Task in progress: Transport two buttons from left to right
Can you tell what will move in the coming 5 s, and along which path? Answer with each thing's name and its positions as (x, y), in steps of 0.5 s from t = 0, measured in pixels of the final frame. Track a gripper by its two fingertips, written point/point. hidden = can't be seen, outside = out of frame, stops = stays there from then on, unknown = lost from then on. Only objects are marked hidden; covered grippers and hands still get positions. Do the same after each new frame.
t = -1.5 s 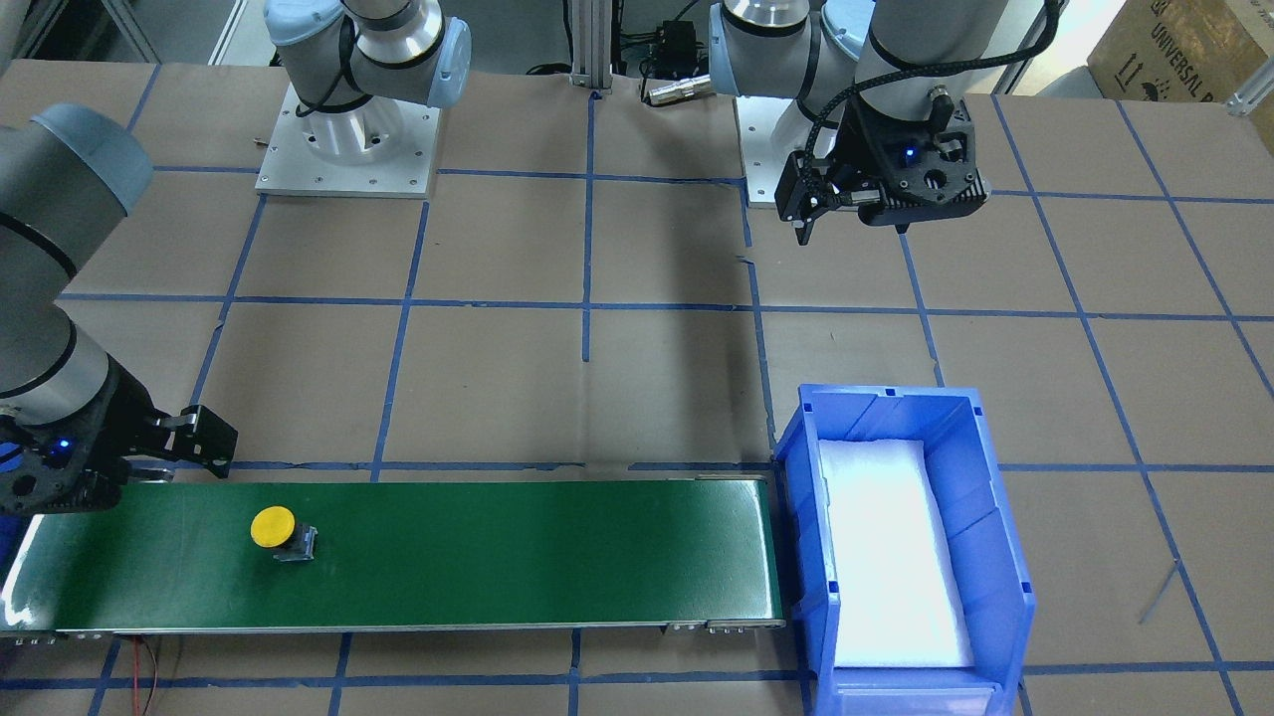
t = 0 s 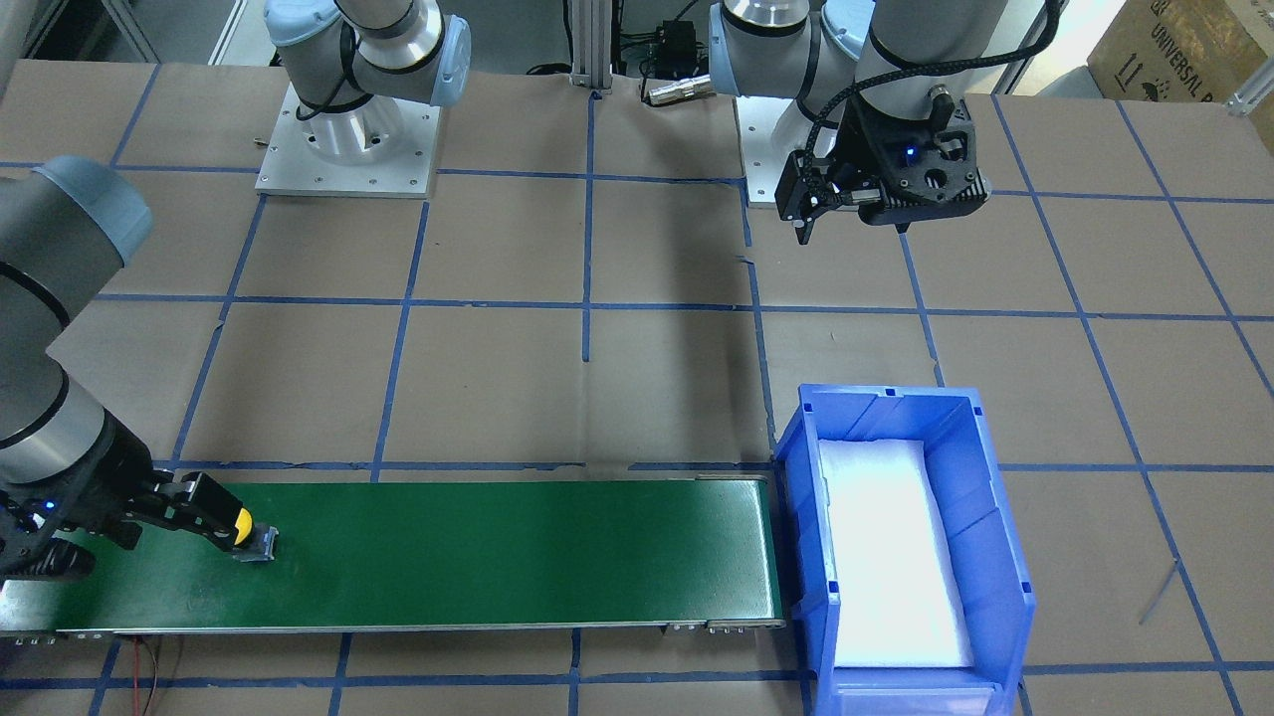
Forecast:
yellow push button: (245, 533) (230, 534) (214, 534) (201, 535) (194, 535) (145, 534) (92, 533) hidden hidden hidden hidden
robot's right gripper: (228, 541)/(138, 540) (237, 542)/(148, 541) (243, 537)/(155, 539) (241, 532)/(152, 535) (228, 536)/(166, 538) (206, 541)/(170, 543) (71, 535)/(29, 536) outside outside outside outside

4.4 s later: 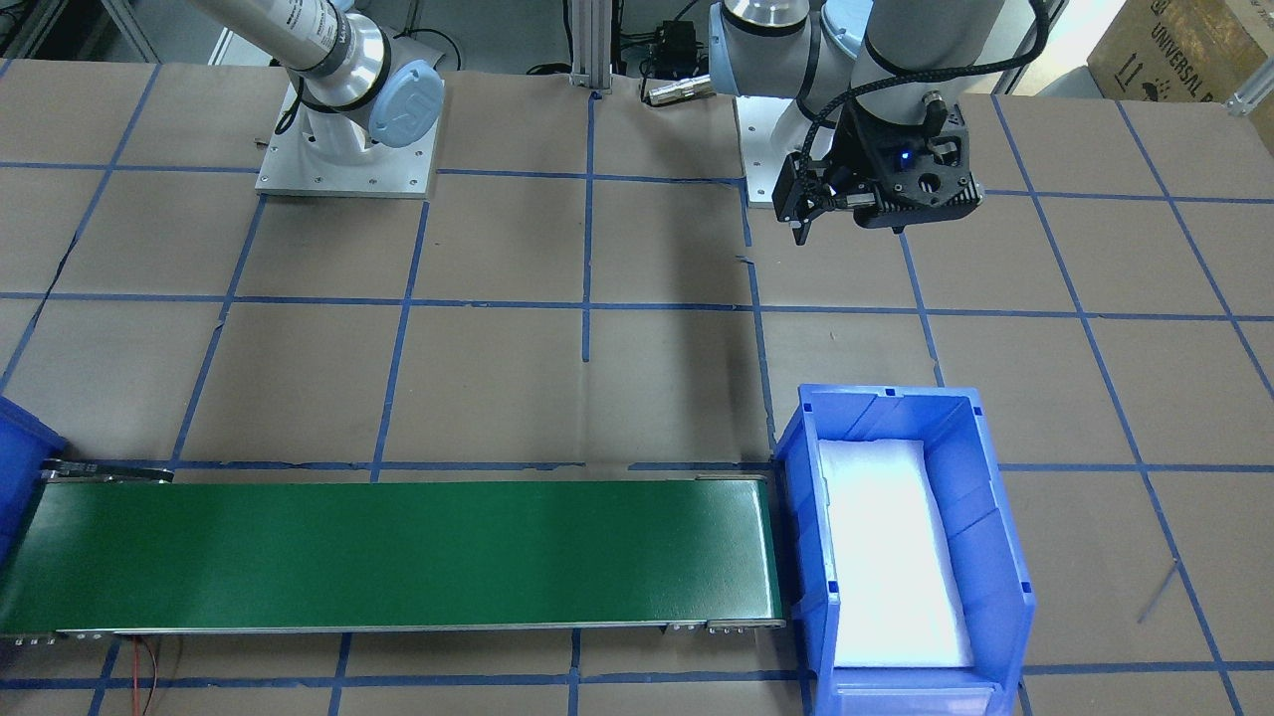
robot's left gripper: (889, 228)/(802, 239) (889, 228)/(801, 239) (889, 228)/(801, 239) (888, 229)/(801, 239) (888, 228)/(801, 239) (888, 228)/(801, 239) (888, 228)/(800, 238) (891, 234)/(800, 245) (854, 241)/(759, 241) (846, 258)/(749, 250) (843, 257)/(747, 248)
robot's right gripper: outside outside outside outside outside outside (170, 257)/(53, 257) (320, 292)/(206, 304) (333, 289)/(222, 301) (337, 289)/(227, 301) (341, 289)/(232, 293)

